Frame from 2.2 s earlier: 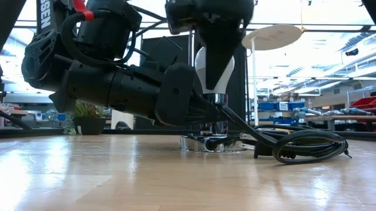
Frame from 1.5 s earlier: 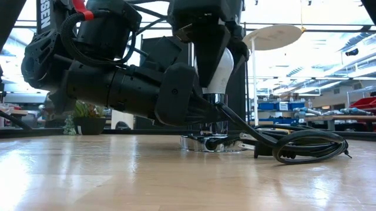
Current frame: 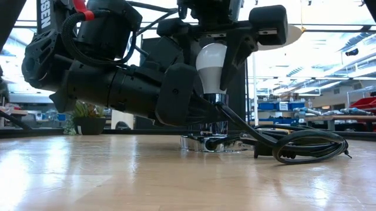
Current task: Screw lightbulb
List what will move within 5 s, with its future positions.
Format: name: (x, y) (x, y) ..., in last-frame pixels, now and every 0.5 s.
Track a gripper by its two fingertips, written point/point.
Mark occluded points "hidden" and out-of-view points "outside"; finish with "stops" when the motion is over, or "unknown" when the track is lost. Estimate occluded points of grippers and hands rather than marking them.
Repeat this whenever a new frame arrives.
robot's right gripper: (221, 88)/(191, 85) (195, 80)/(185, 84) (183, 79)/(190, 86) (184, 75)/(184, 87) (223, 81)/(186, 85) (230, 91)/(188, 83) (226, 75)/(189, 73) (227, 72)/(190, 72) (233, 82)/(196, 84) (226, 83)/(199, 84) (216, 79)/(208, 86)

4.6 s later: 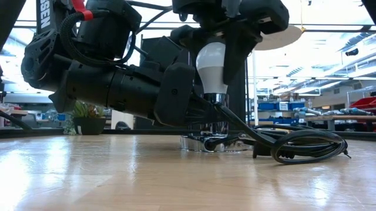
robot's left gripper: (215, 126)/(225, 127) (215, 126)/(225, 126) (215, 125)/(225, 126) (214, 125)/(224, 126) (211, 125)/(225, 126) (194, 104)/(205, 104) (162, 42)/(164, 28) (149, 8)/outside (148, 9)/outside (146, 24)/(149, 12) (128, 57)/(126, 48)
robot's right gripper: (226, 82)/(200, 84) (212, 79)/(211, 87) (201, 77)/(218, 87) (196, 66)/(212, 82) (188, 22)/(200, 45) outside/(219, 3) outside outside outside/(261, 12) (292, 24)/(277, 39) (313, 28)/(293, 44)

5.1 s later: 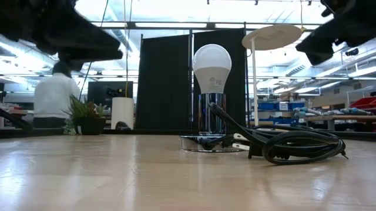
robot's left gripper: (124, 59)/(121, 49) (112, 68)/(108, 59) (95, 68)/(89, 57) (90, 57)/(82, 45) (85, 48)/(77, 38) (78, 40)/(72, 32) (72, 54)/(67, 49) (48, 29)/(46, 27) (6, 3)/(5, 2) outside (46, 16)/(45, 15)
robot's right gripper: (314, 33)/(296, 47) (331, 28)/(311, 43) (341, 24)/(320, 39) (343, 36)/(324, 50) (350, 28)/(329, 43) (354, 23)/(331, 39) (358, 28)/(335, 43) outside outside/(362, 1) outside outside

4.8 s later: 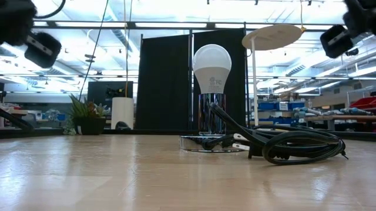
coiled black power cord: (284, 142) (284, 142) (284, 142) (284, 142) (284, 142) (283, 142) (281, 142) (279, 141) stops
robot's left gripper: (30, 11)/(29, 10) (63, 29)/(62, 28) (89, 53)/(81, 44) (113, 62)/(107, 52) (165, 94)/(171, 93) (184, 113)/(199, 111) (205, 109)/(221, 106) (207, 119)/(222, 121) stops
robot's right gripper: outside outside/(310, 4) (282, 15)/(276, 28) (265, 21)/(261, 34) (243, 3)/(242, 24) (220, 13)/(222, 36) (212, 26)/(215, 46) (219, 35)/(225, 53) (207, 51)/(219, 60) (218, 49)/(237, 54) (217, 78)/(237, 80)

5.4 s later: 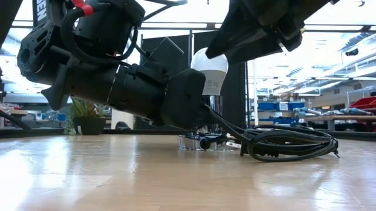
white light bulb: (209, 71) (207, 71) (207, 70) (208, 69) (207, 69) (205, 67) (209, 62) (213, 61) (218, 59) (217, 61) (213, 65)
chrome lamp base: (209, 124) (208, 124) (208, 124) (208, 124) (208, 124) (209, 124) (214, 123) (215, 123) (216, 122) (215, 122) (211, 123)
coiled black power cord: (277, 141) (277, 141) (277, 141) (277, 141) (277, 141) (278, 141) (283, 143) (286, 143) (289, 144) (288, 144) (284, 143)
robot's left gripper: (208, 121)/(220, 122) (207, 122)/(220, 122) (207, 122)/(220, 122) (207, 122)/(219, 122) (207, 122)/(219, 123) (207, 122)/(219, 124) (215, 123)/(225, 127) (219, 121)/(229, 124) (219, 119)/(229, 123) (213, 119)/(224, 122) (205, 122)/(217, 124)
robot's right gripper: (208, 58)/(229, 64) (198, 65)/(221, 73) (187, 67)/(208, 76) (184, 71)/(202, 78) (186, 76)/(202, 80) (184, 75)/(191, 81) (200, 74)/(191, 87) (228, 73)/(206, 81) (249, 83)/(228, 92) (245, 42)/(245, 66) (211, 65)/(226, 79)

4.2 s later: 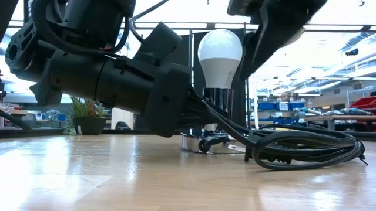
white light bulb: (220, 59) (216, 63) (212, 66) (208, 70) (209, 70) stops
chrome lamp base: (217, 122) (213, 123) (209, 123) (206, 124) stops
coiled black power cord: (290, 144) (286, 143) (282, 143) (278, 142) stops
robot's left gripper: (217, 118)/(227, 122) (208, 118)/(220, 120) (205, 122)/(217, 124) stops
robot's right gripper: (253, 67)/(239, 81) (242, 57)/(246, 76) (201, 61)/(219, 74) (196, 70)/(215, 82) (197, 82)/(215, 91) (195, 84)/(208, 90) (207, 85)/(200, 89) (218, 89)/(191, 86) (220, 83)/(194, 88) (192, 78)/(214, 92) (189, 80)/(217, 92)

